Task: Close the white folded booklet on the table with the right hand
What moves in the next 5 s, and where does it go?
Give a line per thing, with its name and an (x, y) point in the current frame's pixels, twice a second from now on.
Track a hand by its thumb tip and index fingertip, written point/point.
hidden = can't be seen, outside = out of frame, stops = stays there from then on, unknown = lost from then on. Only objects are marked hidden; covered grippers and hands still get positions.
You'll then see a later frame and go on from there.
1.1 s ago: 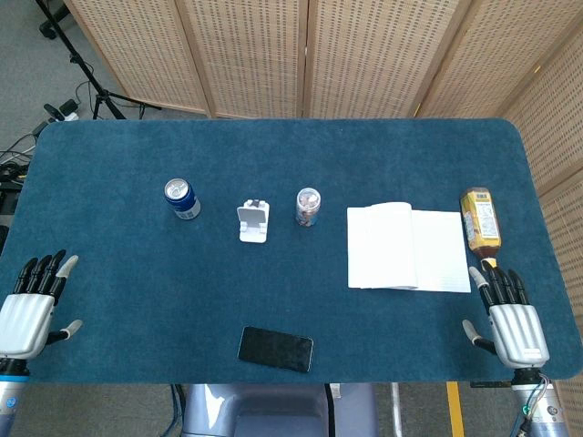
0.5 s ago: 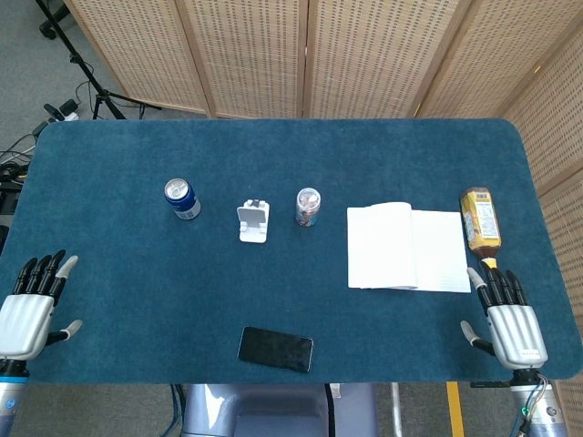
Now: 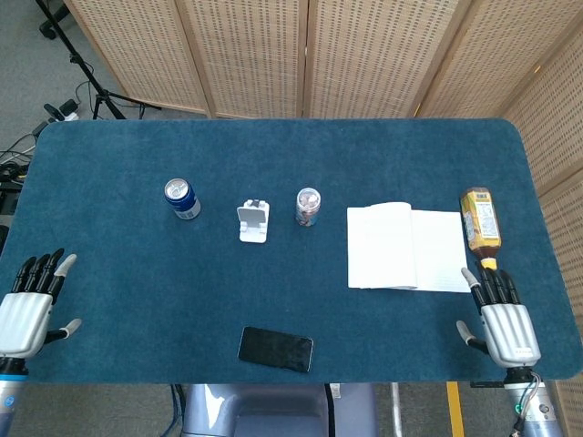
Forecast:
white booklet with yellow spine: (408, 248) (408, 248) (408, 248) (408, 248) (408, 248) (408, 248) (408, 248) (410, 245) (413, 241) (417, 238) (422, 236)
left robot hand: (79, 320)/(75, 255) (79, 320)/(74, 255) (80, 321)/(76, 256) (83, 323)/(79, 258) (83, 322)/(79, 257) (84, 324)/(81, 258) (86, 325)/(83, 259) (87, 326)/(84, 260) (89, 326)/(86, 261) stops
right robot hand: (458, 322)/(463, 269) (411, 314)/(409, 261) (376, 300)/(377, 246) (380, 294)/(383, 240) (380, 292)/(383, 239) (377, 291)/(380, 238) (376, 289)/(379, 238) (378, 285)/(383, 233) (384, 279)/(392, 230) (392, 275)/(402, 228) (399, 272)/(414, 225)

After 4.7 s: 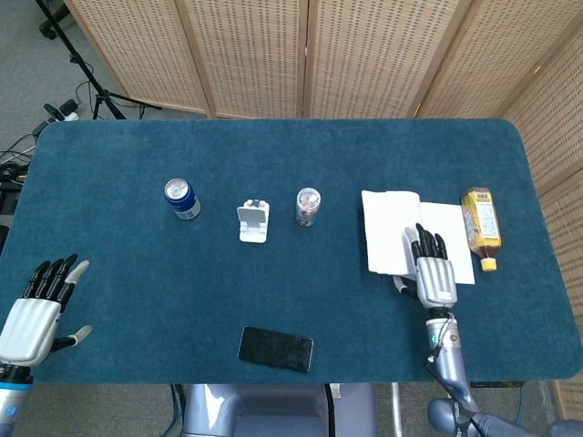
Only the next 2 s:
white booklet with yellow spine: (418, 238) (424, 235) (438, 235) (442, 234) (443, 240)
right robot hand: (394, 274)/(406, 228) (403, 270)/(420, 223) (418, 269)/(436, 218) (439, 265)/(460, 218) (461, 275)/(482, 227)

